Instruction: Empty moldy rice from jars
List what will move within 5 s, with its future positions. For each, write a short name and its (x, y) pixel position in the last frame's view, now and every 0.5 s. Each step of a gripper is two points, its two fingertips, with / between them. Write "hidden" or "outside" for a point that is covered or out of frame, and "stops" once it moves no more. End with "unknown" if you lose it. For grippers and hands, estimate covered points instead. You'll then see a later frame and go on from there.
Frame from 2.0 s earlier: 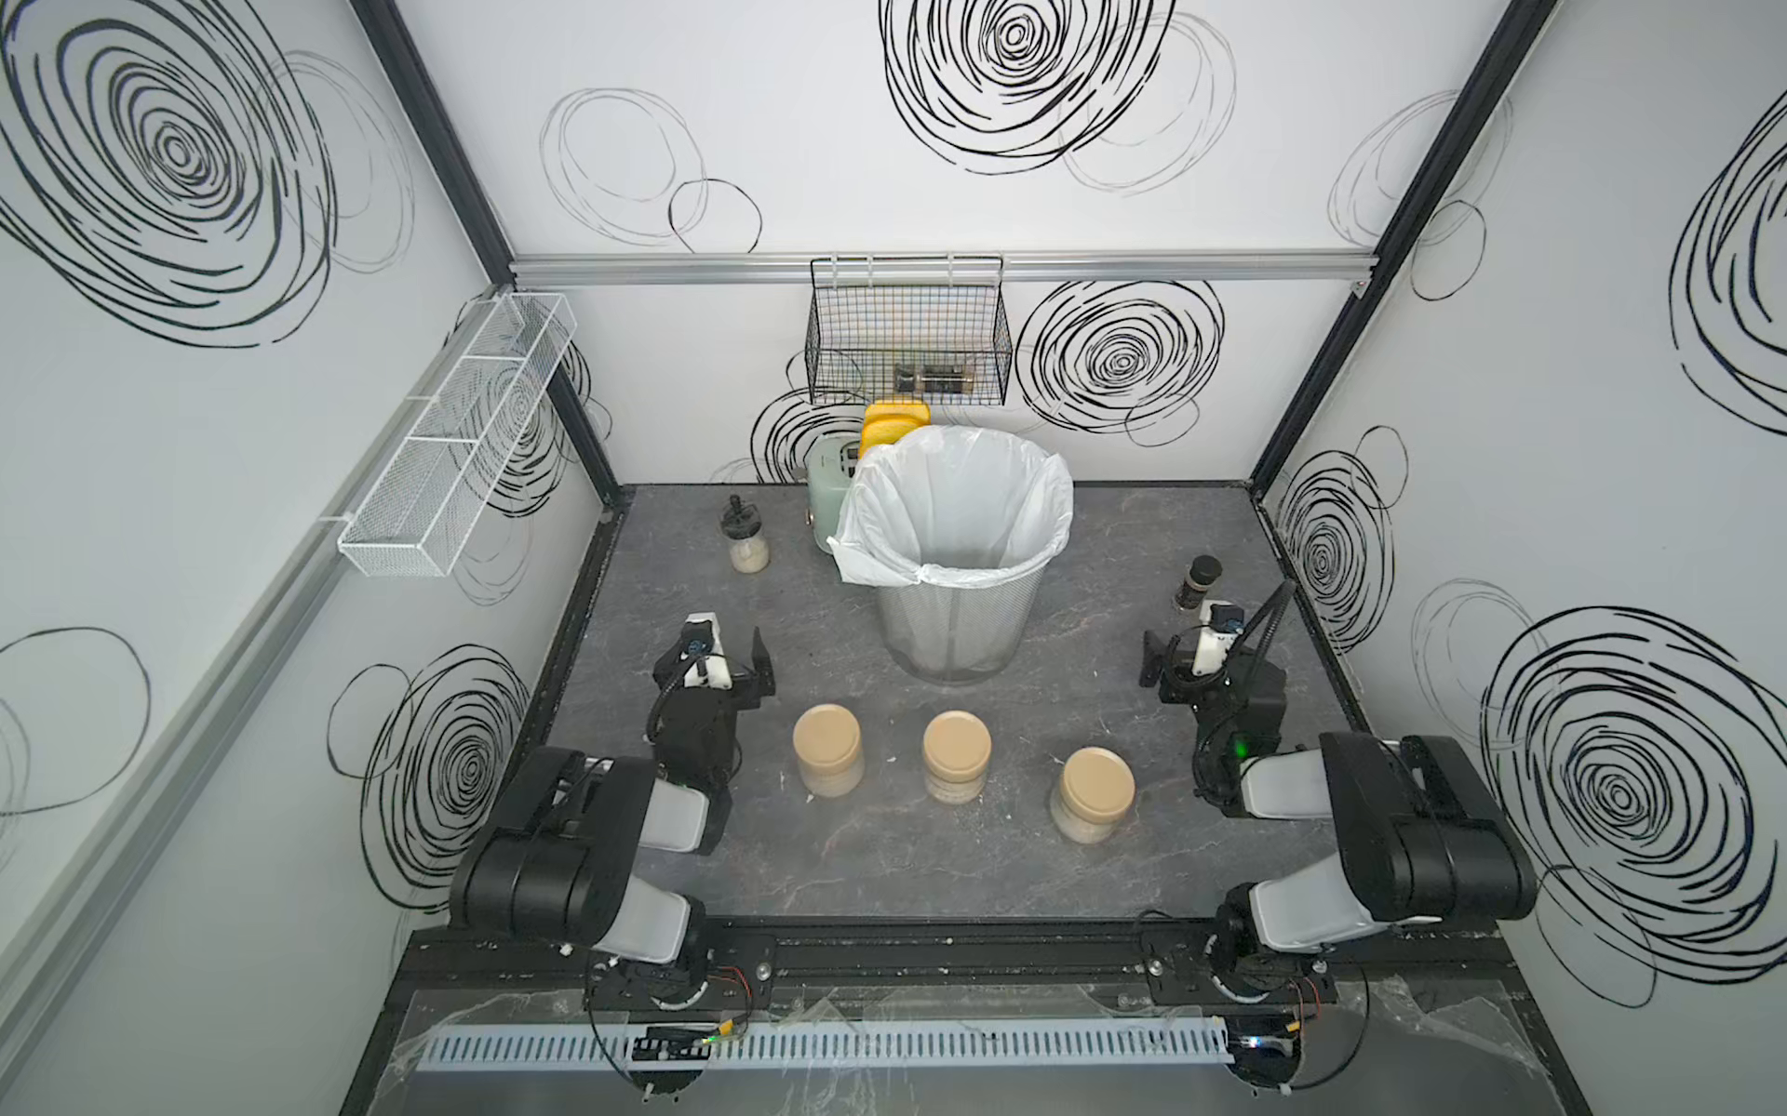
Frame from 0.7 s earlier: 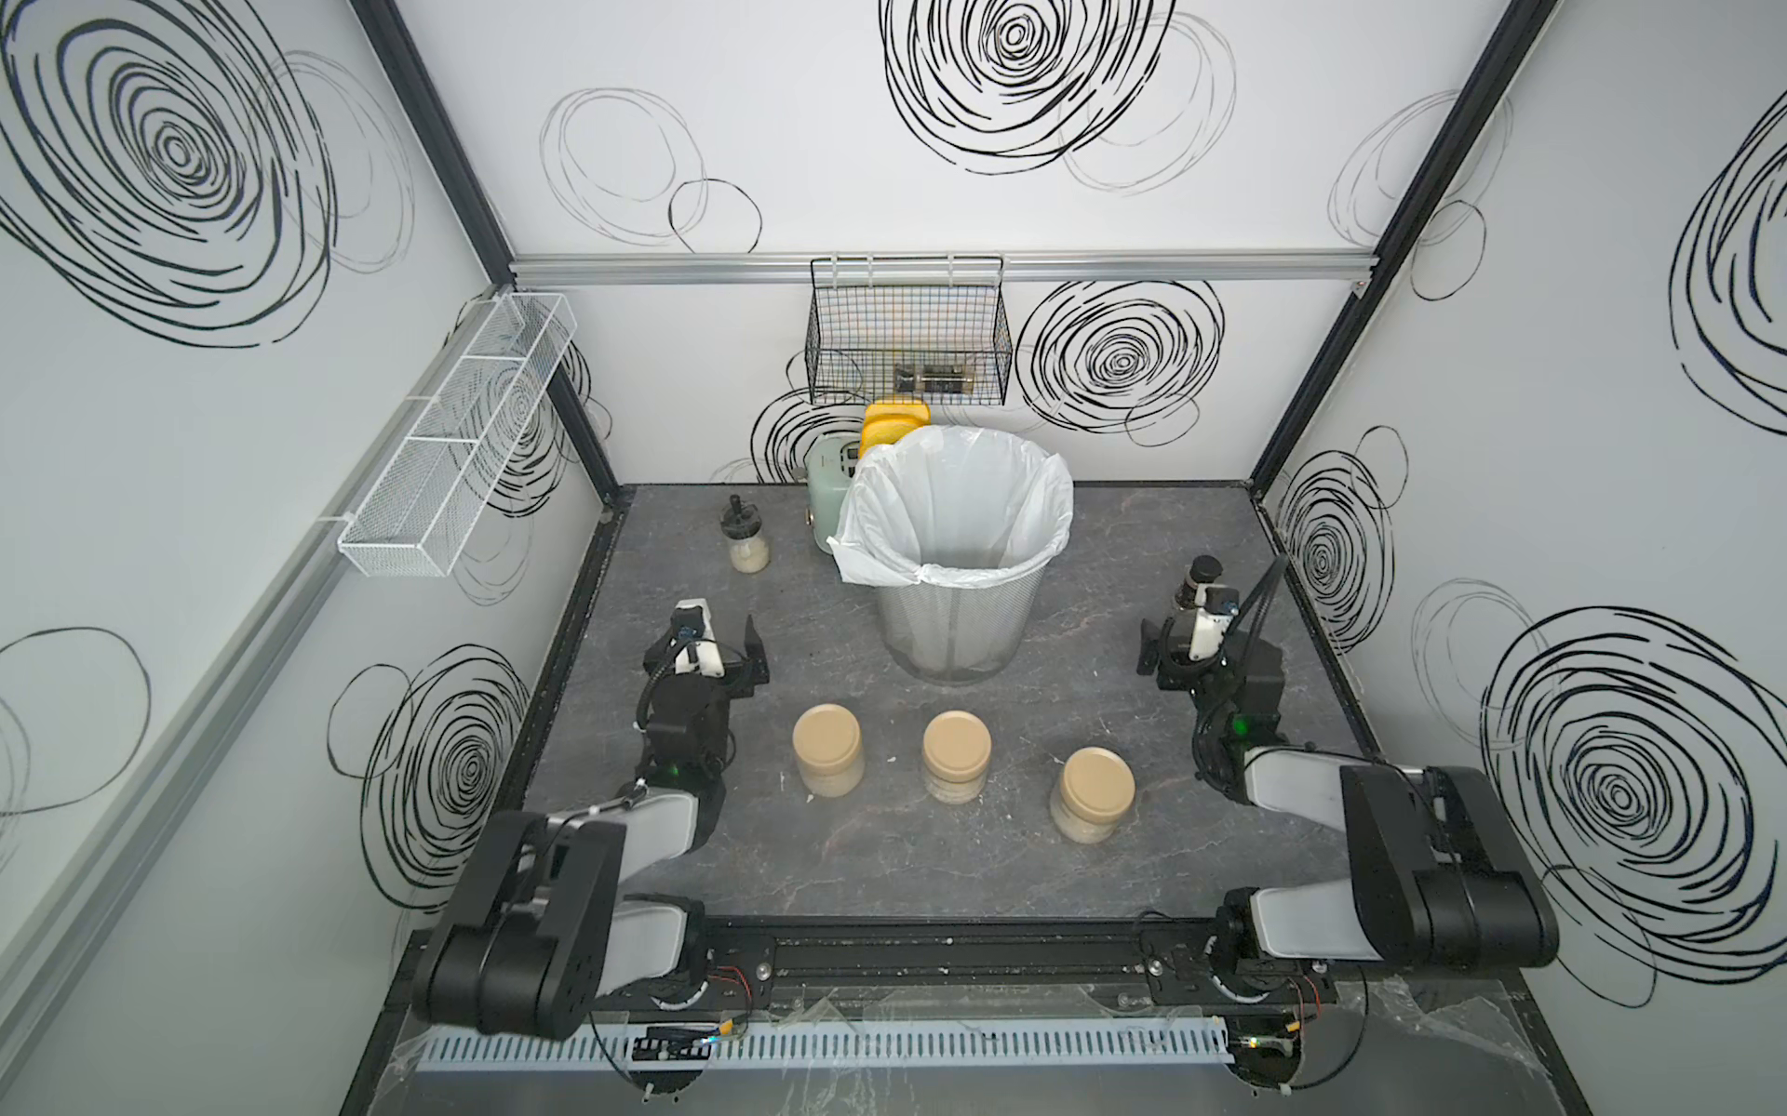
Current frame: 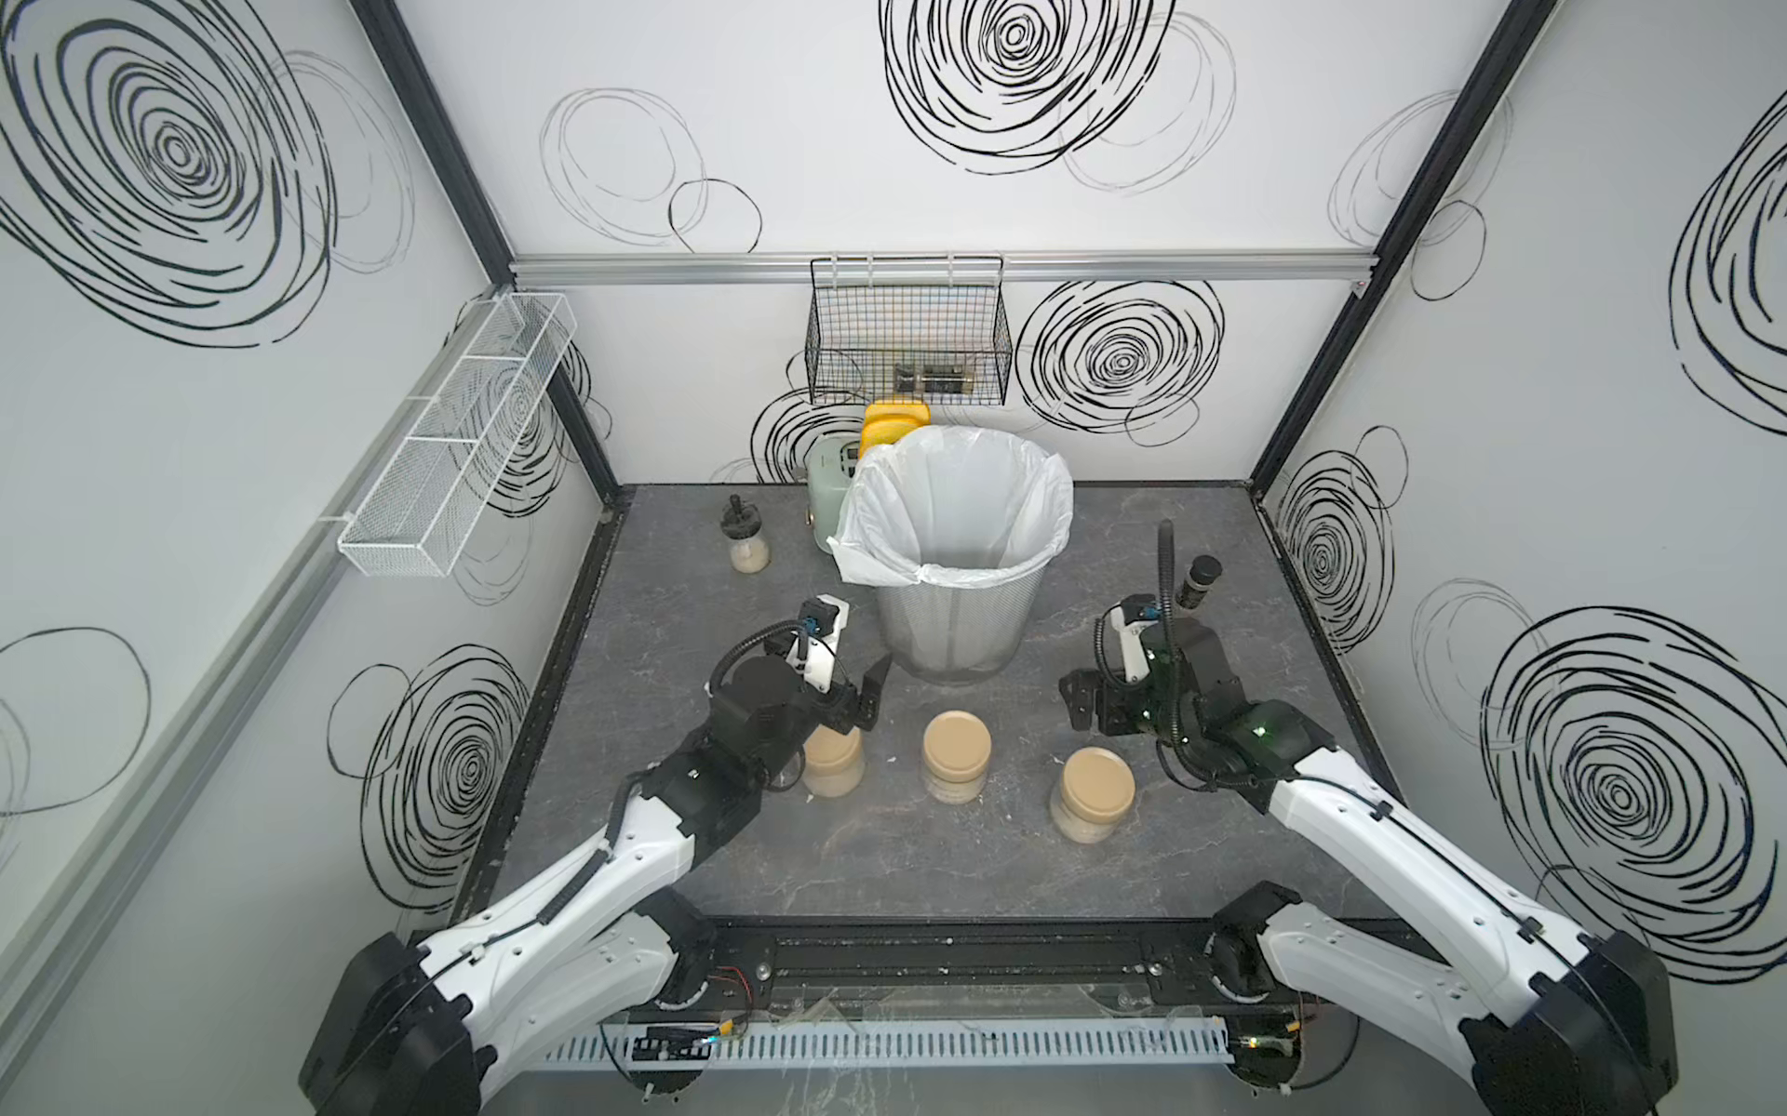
clear jar of rice: (1089, 801) (1089, 801) (1089, 801) (1089, 801) (1089, 801) (1089, 798) (1084, 751) (1078, 704) (1069, 679) (1055, 689) (1047, 695)
beige jar lid: (1097, 784) (1097, 784) (1097, 784) (1097, 784) (1097, 784) (1097, 778) (1105, 734) (1112, 690) (1111, 667) (1097, 676) (1089, 681)
left gripper: (821, 644)/(891, 656) (863, 653)/(930, 675) (877, 656)/(944, 681) (880, 658)/(947, 684) (882, 658)/(949, 686) (888, 661)/(949, 692) (947, 671)/(989, 714) (1006, 681)/(1029, 737) (1044, 684)/(1057, 748) (1051, 679)/(1066, 743) (1055, 675)/(1072, 739)
right gripper: (1061, 684)/(1108, 667) (1053, 762)/(1092, 734) (1058, 801)/(1078, 753) (1058, 815)/(1075, 762) (1061, 815)/(1078, 764) (1067, 812)/(1078, 762) (1068, 756)/(1086, 717) (1069, 700)/(1095, 672) (1067, 674)/(1096, 648) (1060, 692)/(1084, 656) (1054, 703)/(1078, 661)

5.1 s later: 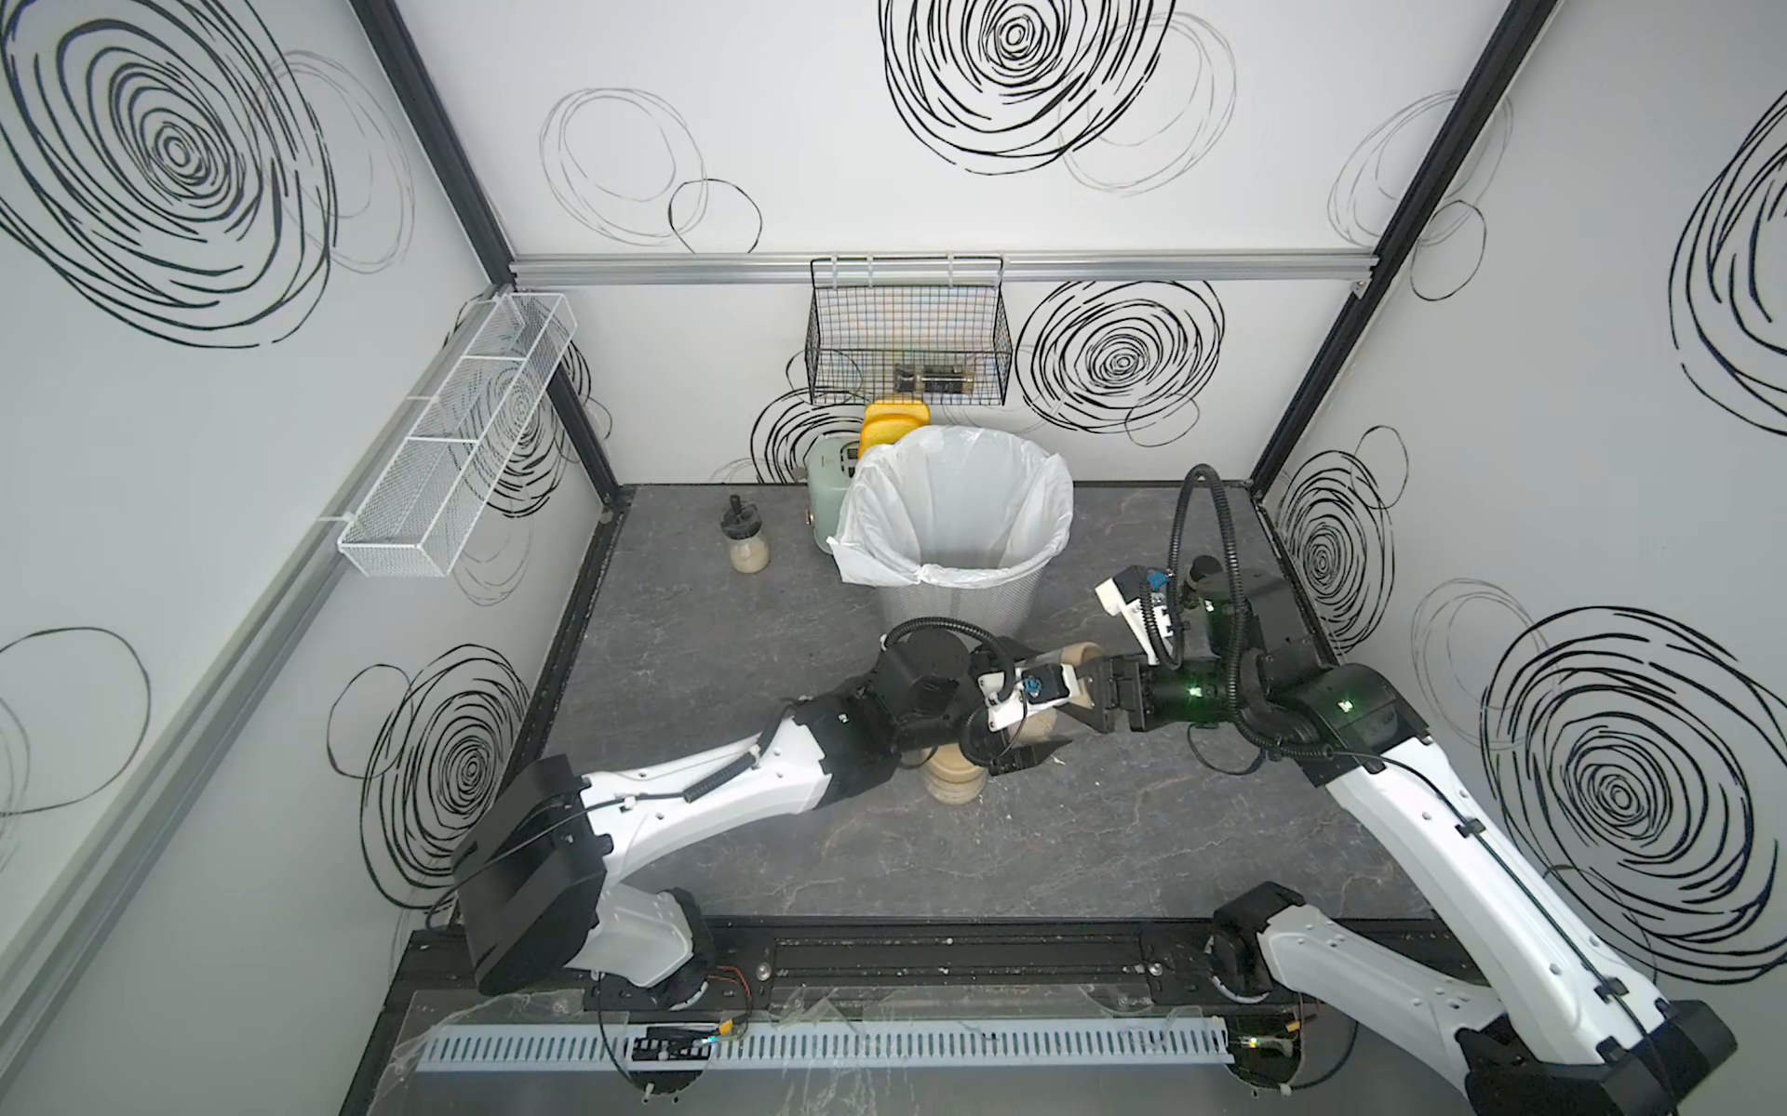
clear jar of rice: (1047, 695) (1036, 697) (1022, 678) (1014, 670) (1011, 658) (1011, 656) (1011, 670) (1009, 683) (1000, 691) (988, 682) (972, 658)
beige jar lid: (1089, 681) (1078, 681) (1058, 661) (1044, 644) (1036, 628) (1036, 628) (1036, 640) (1034, 652) (1025, 660) (1009, 650) (987, 625)
left gripper: (1055, 675)/(1072, 739) (1050, 675)/(1067, 742) (1033, 661)/(1055, 728) (1022, 653)/(1055, 717) (1016, 642)/(1058, 700) (1016, 642)/(1058, 700) (1012, 653)/(1049, 719) (1005, 663)/(1038, 738) (992, 668)/(1023, 754) (984, 659)/(1014, 742) (974, 635)/(1002, 712)
right gripper: (1053, 703)/(1078, 661) (1044, 700)/(1069, 661) (1044, 656)/(1075, 633) (1055, 631)/(1097, 603) (1030, 622)/(1075, 597) (1000, 633)/(1058, 603) (1000, 653)/(1051, 607) (1000, 677)/(1040, 612) (1001, 706)/(1022, 613) stops

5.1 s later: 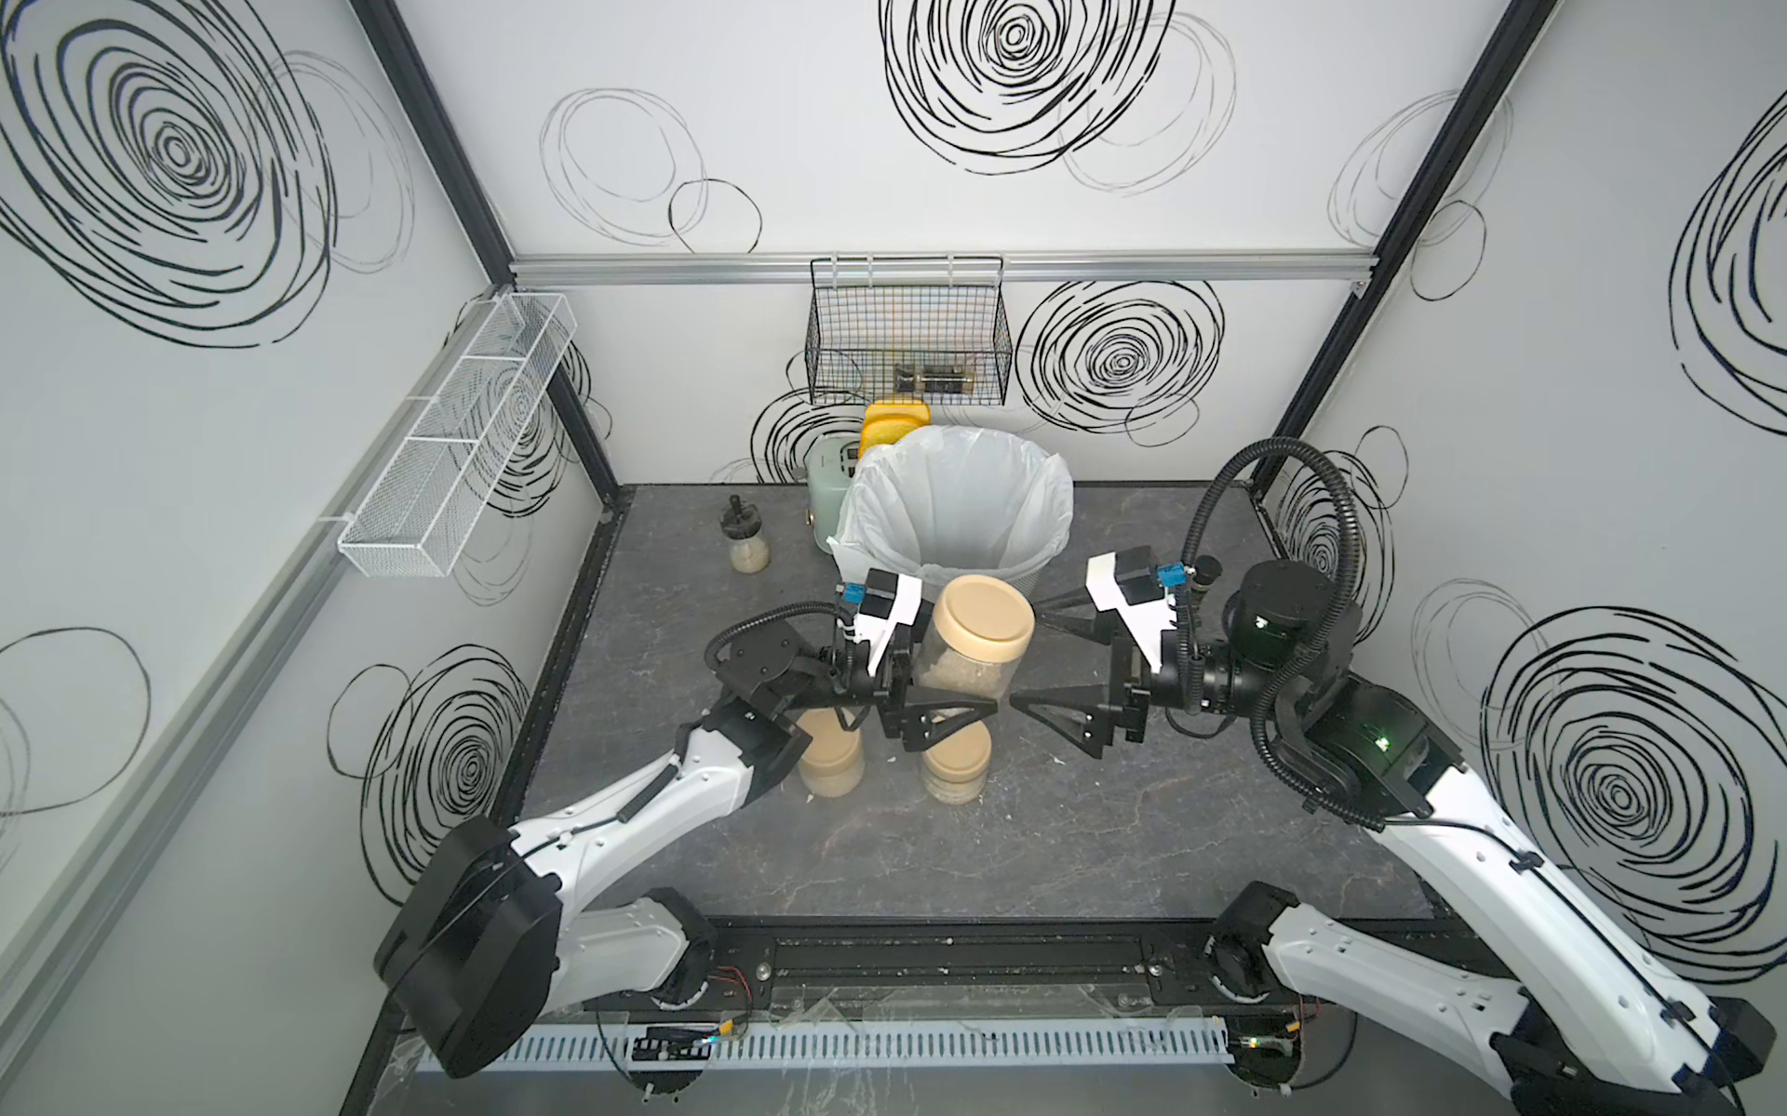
clear jar of rice: (969, 653) (949, 642) (958, 647) (964, 647) (978, 648) (985, 650) (990, 659) (992, 680) (994, 693) stops
beige jar lid: (983, 619) (972, 608) (986, 619) (993, 619) (1003, 620) (1010, 622) (1017, 629) (1022, 646) stops
left gripper: (972, 631)/(1000, 706) (949, 619)/(988, 686) (955, 625)/(1002, 686) (962, 625)/(1010, 685) (972, 626)/(1020, 687) (978, 629)/(1026, 691) (984, 638)/(1029, 705) (991, 657)/(1028, 732) (991, 668)/(1024, 751) stops
right gripper: (1008, 697)/(1036, 605) (1016, 686)/(1047, 605) (1000, 639)/(1050, 589) (988, 625)/(1041, 584) (979, 626)/(1035, 591) (978, 629)/(1034, 597) (983, 641)/(1037, 602) (994, 671)/(1033, 608) (1006, 695)/(1025, 611) (1015, 697)/(1027, 611) (1021, 689)/(1032, 600)

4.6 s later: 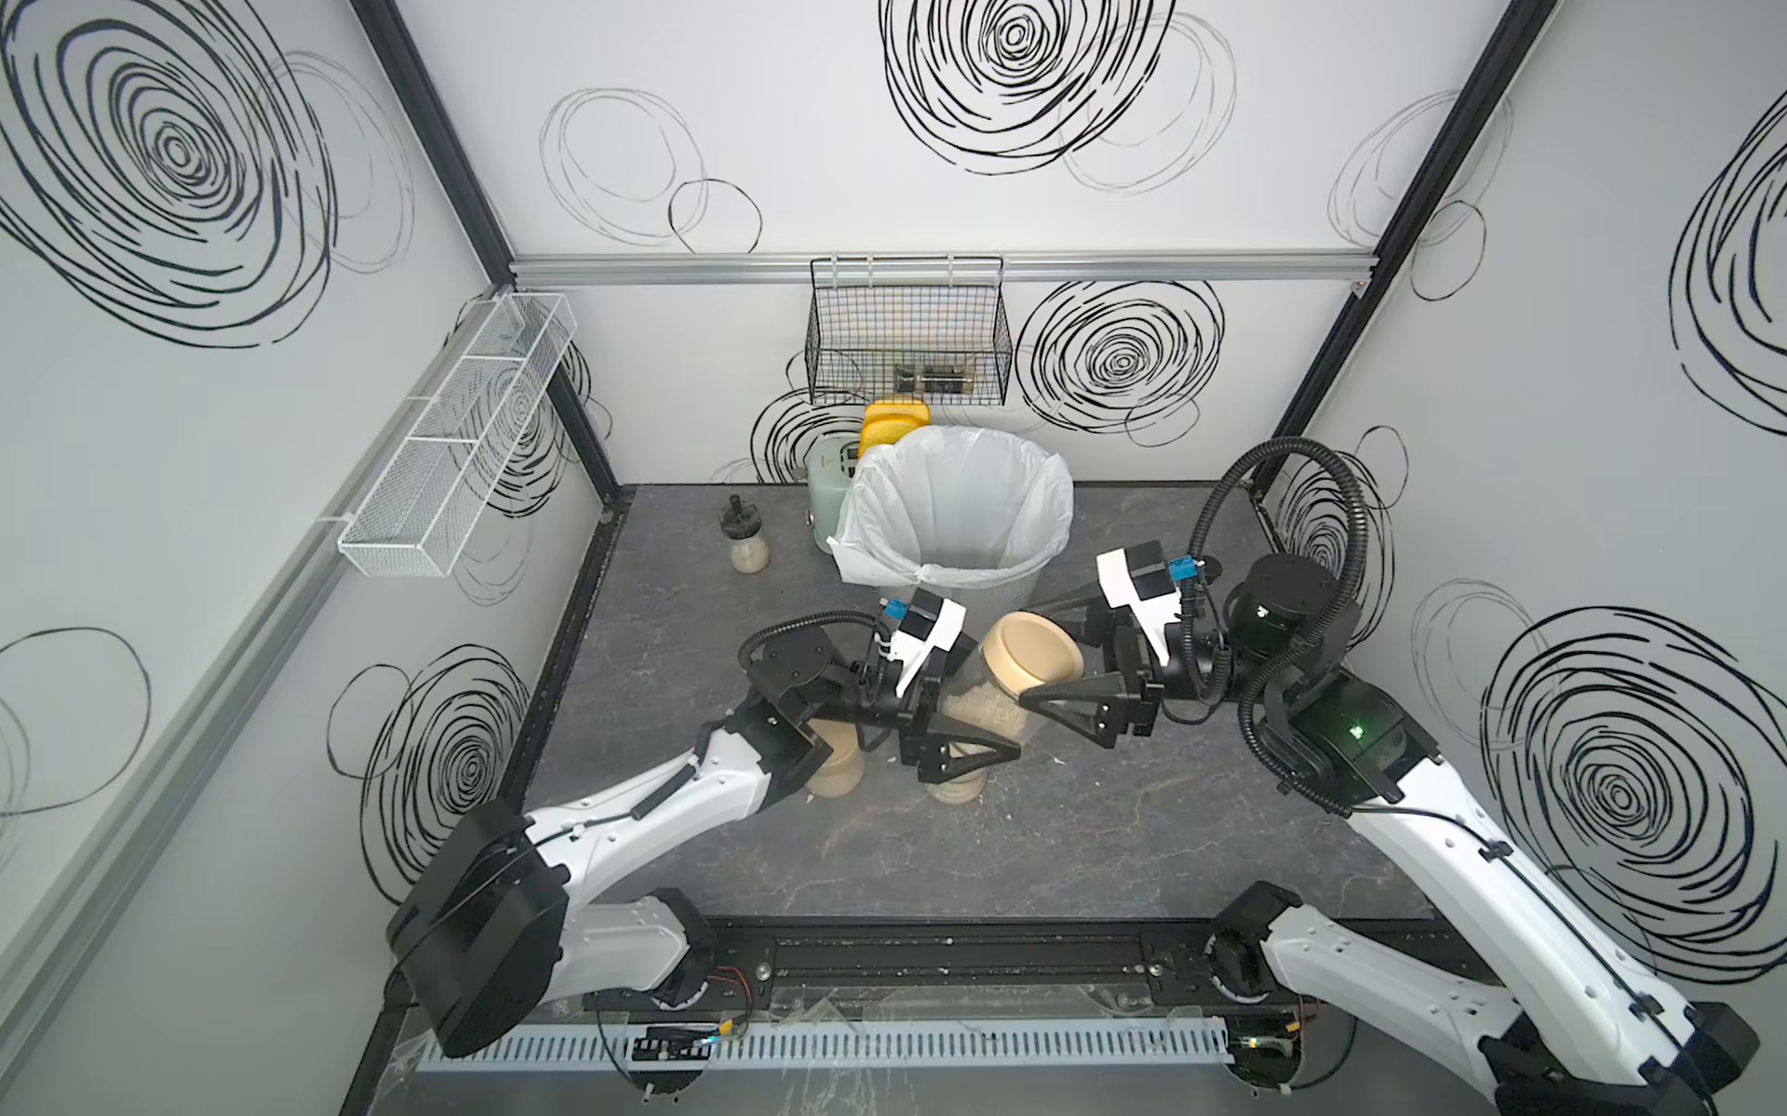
clear jar of rice: (994, 695) (991, 695) (972, 686) (958, 678) (951, 680) (945, 681) (944, 681) (944, 681) (944, 681) (944, 686) (972, 633)
beige jar lid: (1033, 656) (1036, 644) (1081, 589) (1117, 611) (1105, 649) (1094, 672) stops
left gripper: (988, 670)/(1022, 751) (986, 670)/(1019, 751) (972, 661)/(1000, 739) (961, 658)/(988, 737) (955, 662)/(981, 740) (951, 664)/(976, 742) (949, 664)/(974, 742) (949, 664)/(974, 742) (949, 664)/(974, 742) (949, 667)/(974, 745) (974, 614)/(1005, 684)
right gripper: (1016, 697)/(1028, 611) (1022, 686)/(1033, 597) (1053, 622)/(1089, 552) (1081, 617)/(1134, 594) (1072, 653)/(1114, 629) (1064, 674)/(1101, 649) (1059, 672)/(1097, 647) (1058, 670)/(1097, 643) (1054, 663)/(1095, 636) (1075, 617)/(1114, 600) (1092, 608)/(1139, 605)

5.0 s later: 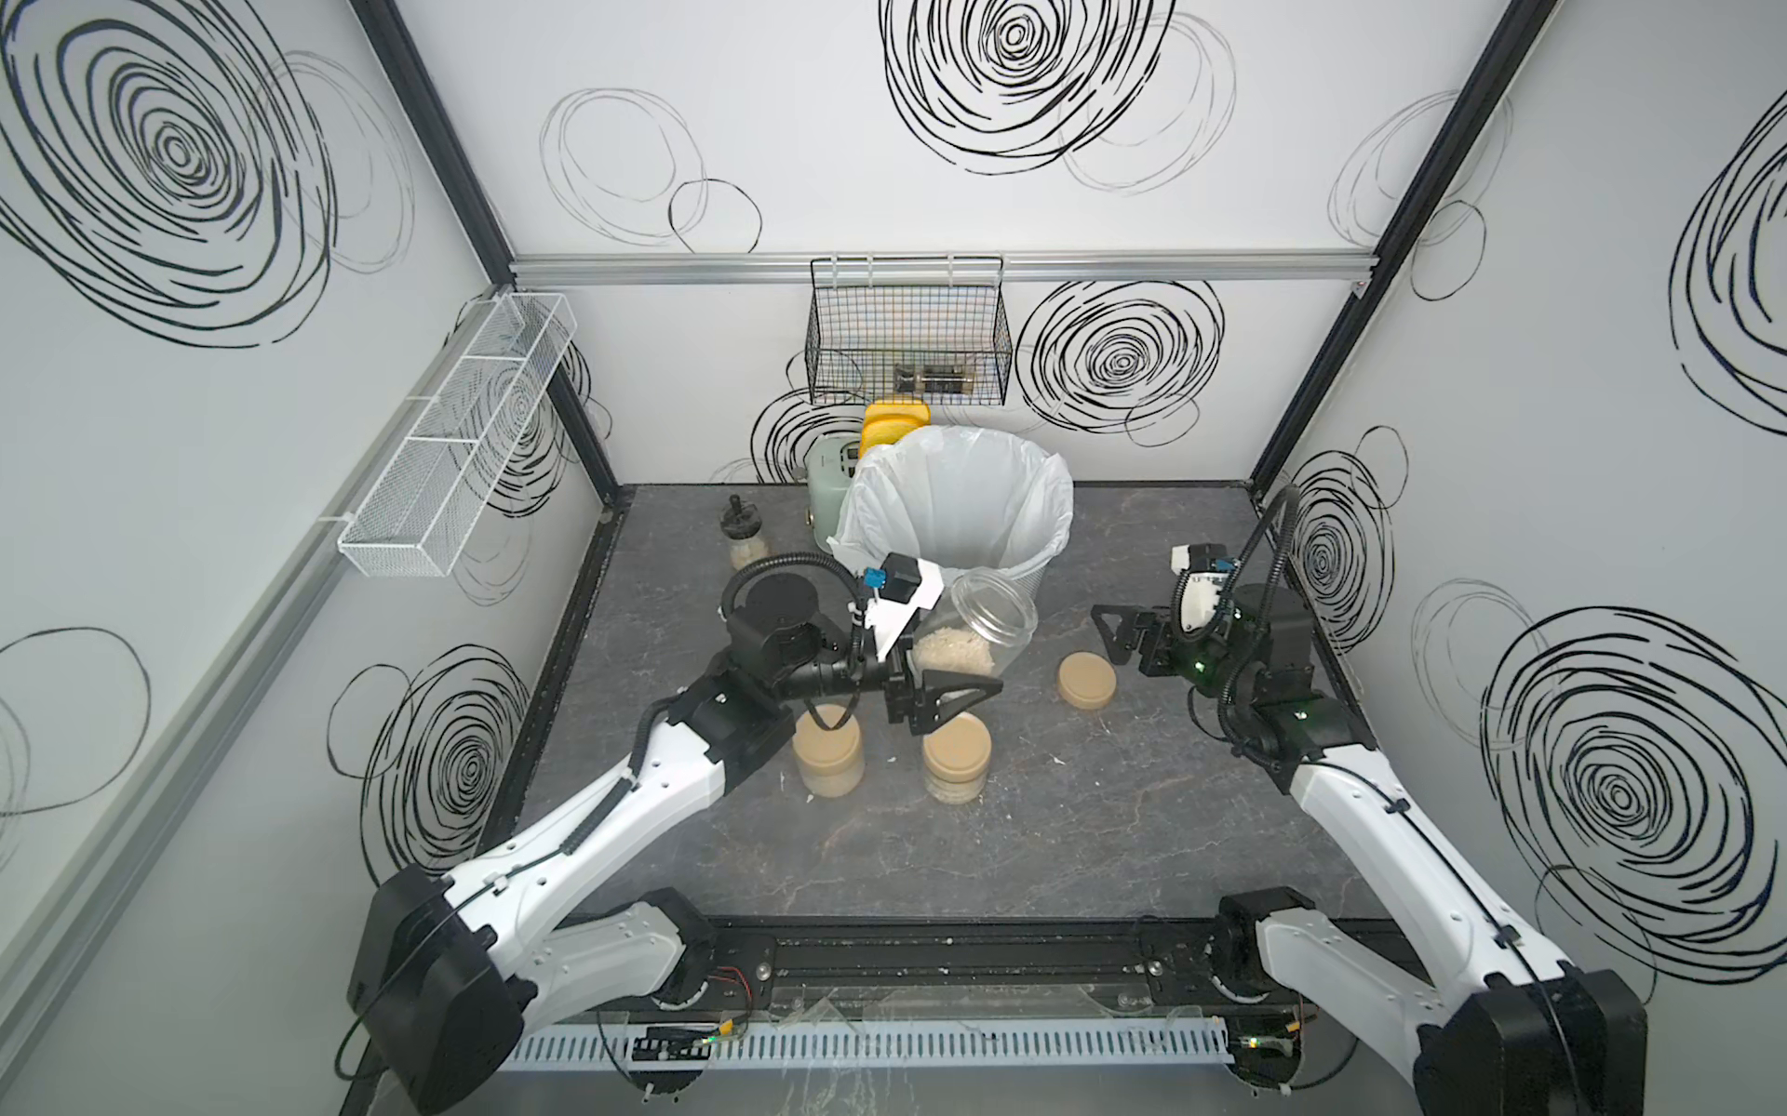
clear jar of rice: (972, 633) (1002, 561) (979, 532) (957, 503) (941, 481) (955, 487) (966, 490) (974, 490) (974, 482) (974, 465) (991, 455)
left gripper: (974, 614)/(1005, 684) (1005, 541)/(1039, 600) (981, 513)/(1015, 571) (957, 485)/(991, 542) (940, 463)/(974, 519) (950, 461)/(984, 521) (959, 456)/(987, 523) (967, 449)/(987, 525) (967, 435)/(980, 524) (957, 425)/(971, 522) (947, 429)/(965, 520)
right gripper: (1092, 608)/(1139, 605) (1097, 619)/(1156, 608) (1056, 573)/(1104, 546) (1016, 526)/(1052, 485) (981, 489)/(1008, 437) (973, 493)/(992, 447) (969, 498)/(984, 455) (966, 503)/(980, 460) (964, 503)/(981, 459) (966, 490)/(984, 453) (979, 475)/(1005, 442)

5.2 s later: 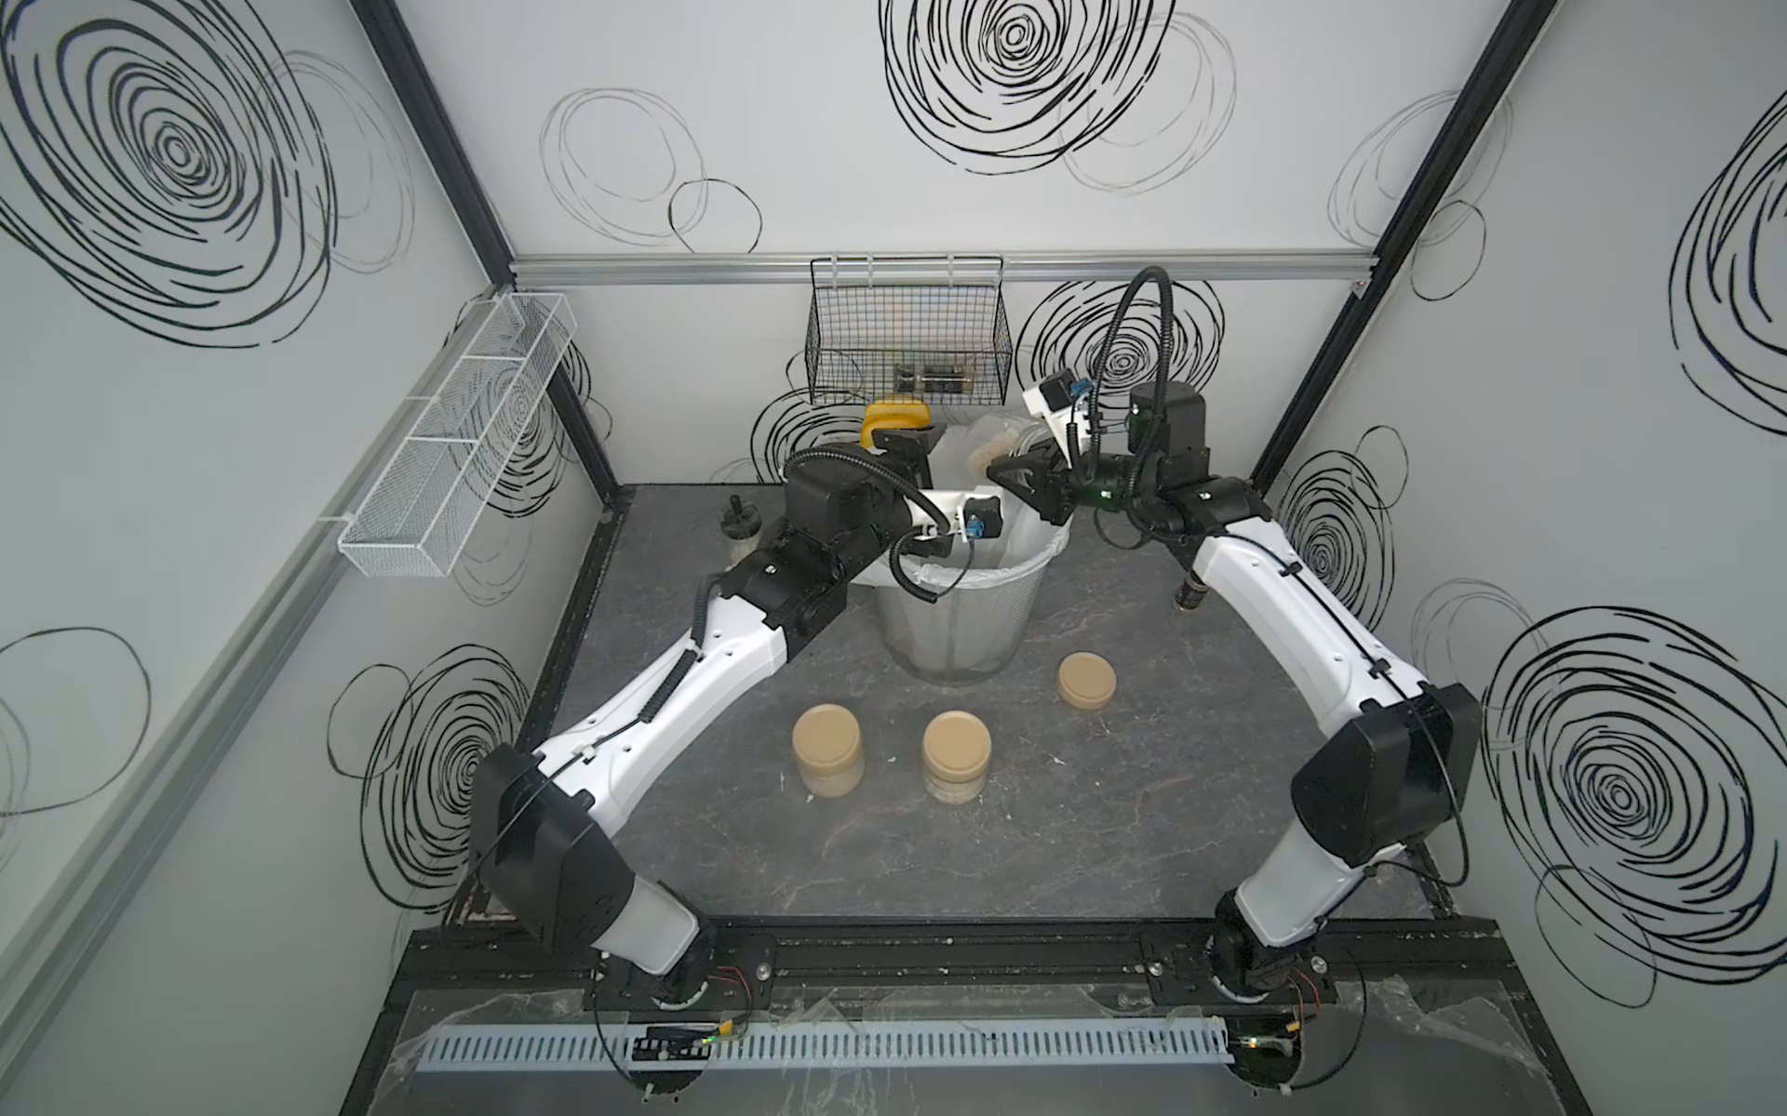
left gripper: (944, 430)/(963, 519) (922, 432)/(959, 508) (924, 407)/(907, 458) (895, 396)/(882, 434) (931, 412)/(922, 455) (974, 436)/(967, 483) (990, 431)/(986, 491) (991, 418)/(991, 494) (989, 414)/(989, 491) (980, 408)/(980, 491) (962, 403)/(953, 484)
right gripper: (986, 469)/(1016, 438) (983, 464)/(1016, 434) (969, 469)/(1005, 435) (969, 471)/(1002, 436) (978, 463)/(1009, 431) (980, 464)/(1013, 432) (978, 474)/(1011, 439) (974, 484)/(1011, 444) (974, 490)/(1011, 448) (972, 496)/(1015, 449) (1041, 532)/(1081, 496)

